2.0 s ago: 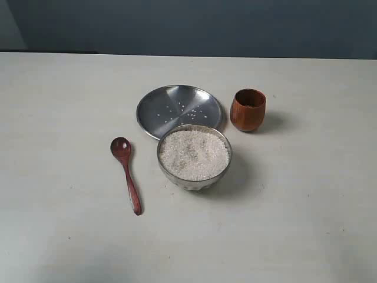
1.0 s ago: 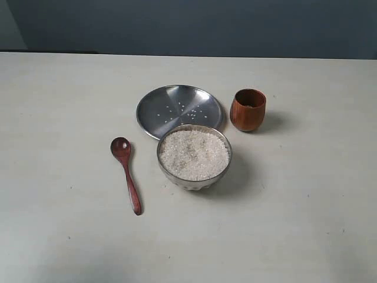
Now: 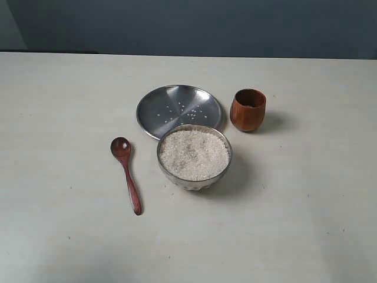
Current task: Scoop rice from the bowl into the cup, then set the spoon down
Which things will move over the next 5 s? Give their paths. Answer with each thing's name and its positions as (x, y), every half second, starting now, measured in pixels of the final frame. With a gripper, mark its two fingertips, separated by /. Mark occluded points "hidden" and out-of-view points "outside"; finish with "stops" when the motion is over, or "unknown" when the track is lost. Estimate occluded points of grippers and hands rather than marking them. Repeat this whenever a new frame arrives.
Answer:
robot's left gripper: outside outside outside outside outside outside (29, 135)/(29, 135) (22, 139)/(22, 139) stops
robot's right gripper: outside outside outside outside outside (350, 111)/(350, 111) (314, 132)/(315, 132) (278, 107)/(278, 107) (182, 108)/(182, 108) (114, 124)/(114, 124) (117, 134)/(117, 134)

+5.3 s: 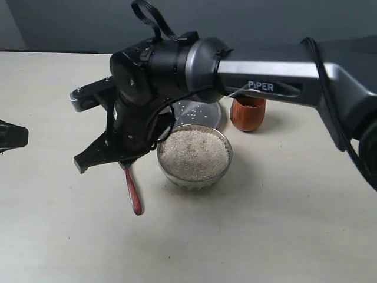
robot's right gripper: (119, 163)/(119, 163) (102, 182)/(119, 173) (121, 193)/(138, 184) (121, 195)/(138, 189) (122, 201)/(139, 194) (123, 199)/(132, 194) (122, 151)/(133, 147) (245, 152)/(253, 141) (252, 170)/(256, 158) (252, 171)/(255, 159) (236, 177)/(240, 165)

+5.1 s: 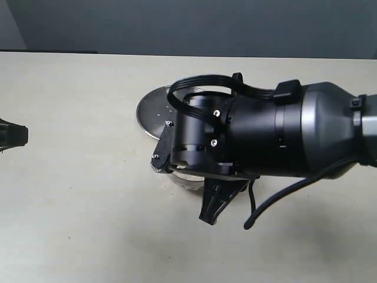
dark red wooden spoon: hidden hidden hidden hidden hidden (267, 83) (269, 90) (280, 93) (281, 100) (279, 101) (278, 103)
robot's right gripper: (235, 176)/(240, 165) (236, 176)/(242, 165) (229, 169)/(237, 160) (223, 155)/(233, 147) (240, 128)/(251, 122) (278, 93)/(289, 88) (279, 109)/(289, 103) (284, 109)/(293, 104) (288, 116)/(297, 110) stops

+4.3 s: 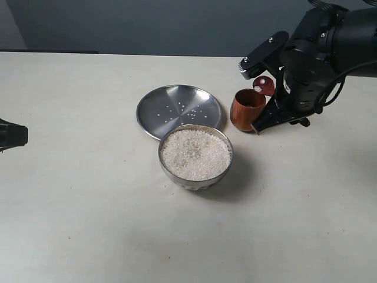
dark red wooden spoon: (280, 100) (279, 102) (278, 104) (277, 106) (274, 104) (268, 90) (270, 64) (316, 55) (323, 83) (254, 85) (184, 56)
robot's right gripper: (288, 116)/(297, 110) (290, 118)/(299, 112) (284, 115)/(291, 107) (293, 123)/(300, 115) (288, 117)/(294, 108) (294, 116)/(301, 106) (271, 80)/(282, 76) (316, 87)/(330, 84) (344, 150)/(358, 149) (251, 104)/(262, 101) (184, 76)/(194, 75)

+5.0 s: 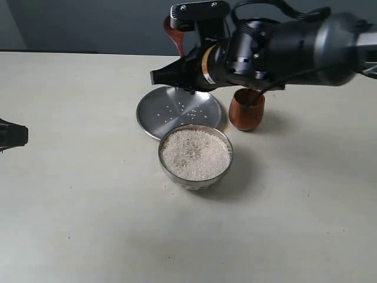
dark red wooden spoon: (179, 54) (180, 68) (176, 76) (183, 82) (189, 81) (193, 80) stops
robot's right gripper: (181, 76)/(191, 74) (180, 80)/(189, 80) (170, 90)/(178, 91) (181, 98)/(189, 98) (177, 98)/(193, 98) (191, 74)/(208, 72) (183, 71)/(201, 69) (249, 50)/(249, 50) (307, 74)/(307, 74) (369, 97)/(369, 97) outside

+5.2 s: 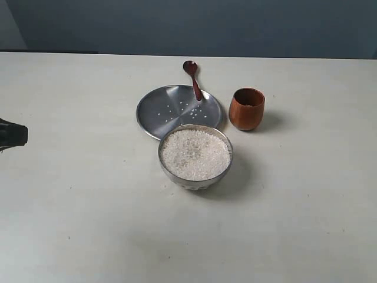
robot's right gripper: outside outside outside outside outside outside (376, 194)/(376, 194) outside outside stops

